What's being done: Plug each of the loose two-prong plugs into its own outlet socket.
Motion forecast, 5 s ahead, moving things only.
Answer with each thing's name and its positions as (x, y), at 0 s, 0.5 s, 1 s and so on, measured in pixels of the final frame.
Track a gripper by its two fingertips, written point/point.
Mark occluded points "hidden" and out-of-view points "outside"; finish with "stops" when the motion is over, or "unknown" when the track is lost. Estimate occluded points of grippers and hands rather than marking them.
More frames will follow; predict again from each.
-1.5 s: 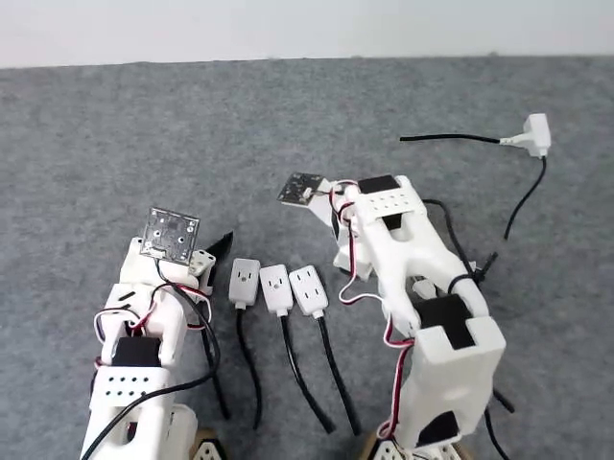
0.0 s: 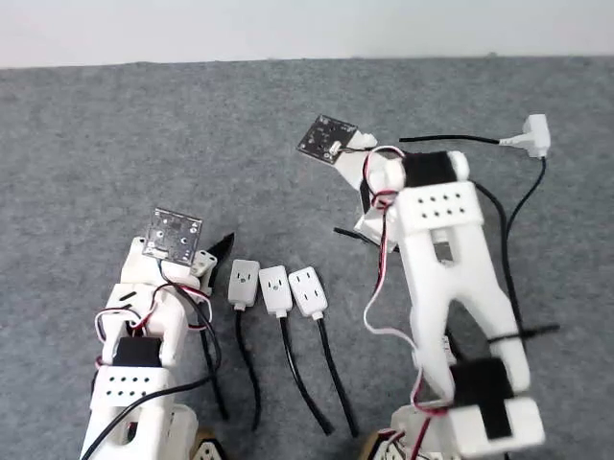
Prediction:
left gripper: (191, 222)/(234, 232) (222, 198)/(273, 230) (253, 173)/(312, 228) (266, 182)/(321, 240) (282, 209)/(323, 260) (275, 196)/(324, 251) (263, 193)/(315, 246) (250, 189)/(305, 241) (251, 201)/(308, 247) (260, 217)/(316, 259) (227, 203)/(288, 239)
right gripper: (407, 225)/(397, 235) (382, 247)/(374, 256) (358, 269)/(350, 277) (358, 282)/(350, 290) (361, 295)/(353, 304) (361, 294)/(353, 303) (355, 296)/(347, 304) stops

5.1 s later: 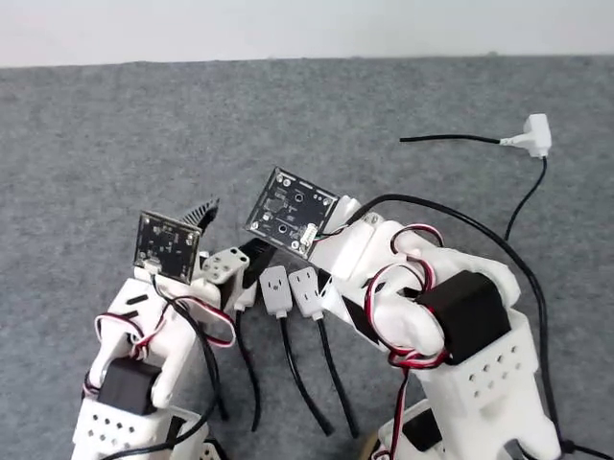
left gripper: (219, 198)/(280, 233) (235, 205)/(294, 243) (251, 212)/(308, 253) (237, 203)/(296, 244) (247, 208)/(306, 250) (256, 215)/(315, 258) (263, 227)/(318, 270) (251, 216)/(307, 258) (228, 204)/(289, 241) (211, 194)/(274, 213) (207, 192)/(272, 207)
right gripper: (352, 294)/(344, 303) (352, 294)/(344, 303) (352, 294)/(344, 303) (352, 294)/(344, 303) (351, 294)/(343, 303) (348, 296)/(340, 304) (339, 301)/(330, 312) (342, 296)/(328, 317) (351, 308)/(337, 331) (355, 333)/(346, 357) (347, 352)/(342, 377)

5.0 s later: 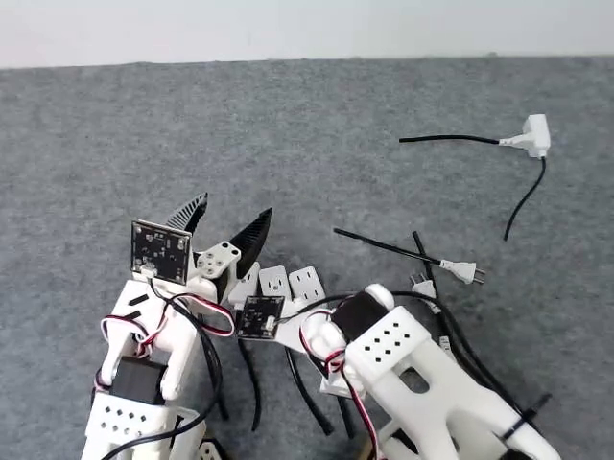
left gripper: (207, 192)/(272, 207) (208, 193)/(272, 208) (208, 194)/(272, 209) (208, 194)/(272, 209) (208, 194)/(272, 209) (208, 194)/(272, 209) (231, 202)/(291, 232) (250, 210)/(307, 252) (249, 209)/(306, 251) (257, 221)/(311, 263) (237, 217)/(293, 252)
right gripper: (347, 352)/(342, 377) (346, 353)/(342, 376) (344, 354)/(342, 375) (347, 357)/(344, 372) (350, 350)/(347, 361) (357, 322)/(352, 332) (343, 316)/(338, 326) (333, 313)/(327, 323) (336, 313)/(330, 323) (345, 322)/(339, 332) (339, 319)/(333, 329)

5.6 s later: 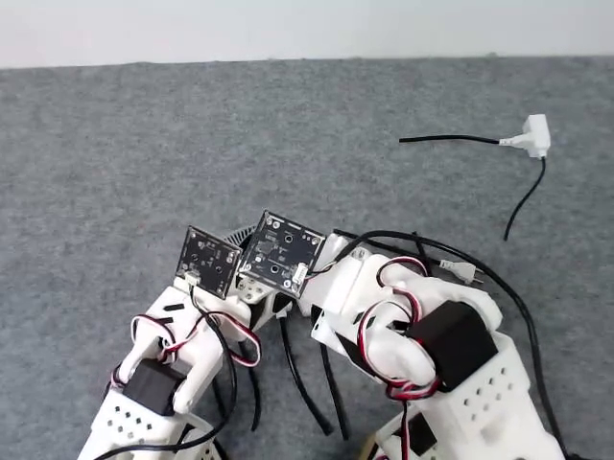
left gripper: (263, 224)/(317, 267) (264, 226)/(317, 269) (266, 227)/(318, 271) (267, 228)/(319, 272) (201, 199)/(264, 211) (108, 182)/(177, 175) (88, 179)/(158, 169) (88, 179)/(158, 169) (88, 179)/(158, 169) (94, 178)/(164, 169) (97, 177)/(167, 169)
right gripper: (340, 319)/(334, 329) (338, 320)/(332, 329) (337, 320)/(331, 330) (336, 320)/(330, 330) (321, 312)/(315, 322) (307, 300)/(305, 310) (308, 290)/(308, 301) stops

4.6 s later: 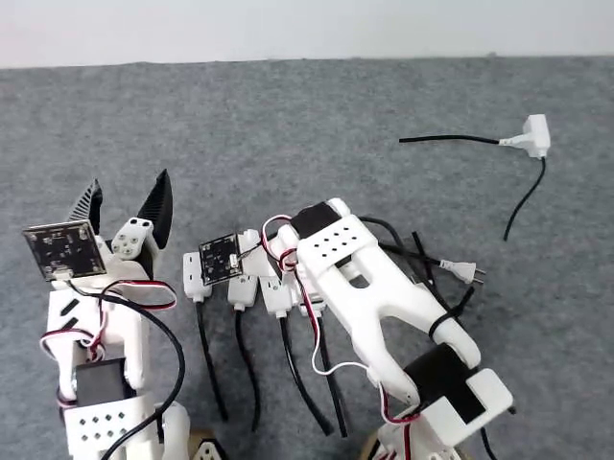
white outlet socket: (309, 291) (309, 291) (309, 291) (309, 291) (309, 294) (309, 299) (309, 305) (307, 302) (308, 303) (308, 307) (309, 310)
right gripper: (309, 287)/(310, 298) (309, 288)/(310, 299) (309, 288)/(310, 299) (308, 288)/(311, 299) (308, 290)/(311, 301) (307, 295)/(311, 305) (307, 300)/(311, 310) (307, 297)/(308, 307) (307, 299)/(308, 309) (308, 302)/(309, 312) (308, 305)/(310, 316)

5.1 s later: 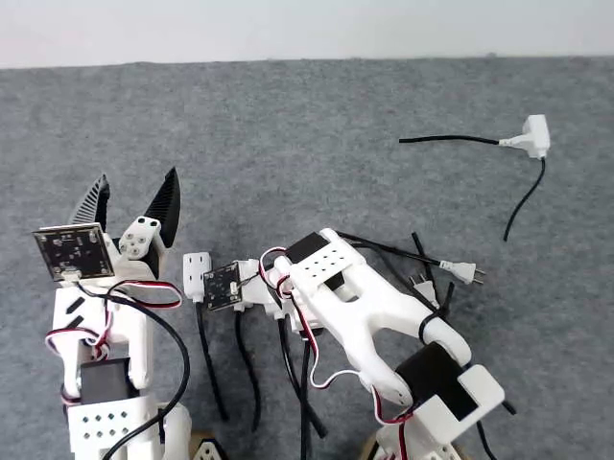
white outlet socket: (309, 310) hidden hidden hidden hidden hidden hidden hidden hidden hidden (600, 219)
left gripper: (105, 173)/(175, 166) (110, 174)/(179, 168) (115, 175)/(184, 170) (117, 175)/(186, 171) (116, 175)/(186, 171) (137, 176)/(205, 177) (144, 178)/(213, 180) (154, 180)/(222, 185) (159, 181)/(226, 188) (165, 181)/(231, 190) (170, 184)/(236, 193)
right gripper: (308, 306)/(310, 316) (353, 290)/(351, 300) (398, 275)/(393, 284) (463, 240)/(456, 247) (542, 192)/(534, 196) (566, 186)/(558, 191) (550, 179)/(542, 184) (546, 169)/(537, 174) (589, 179)/(580, 184) (580, 204)/(572, 209) (577, 180)/(547, 188)

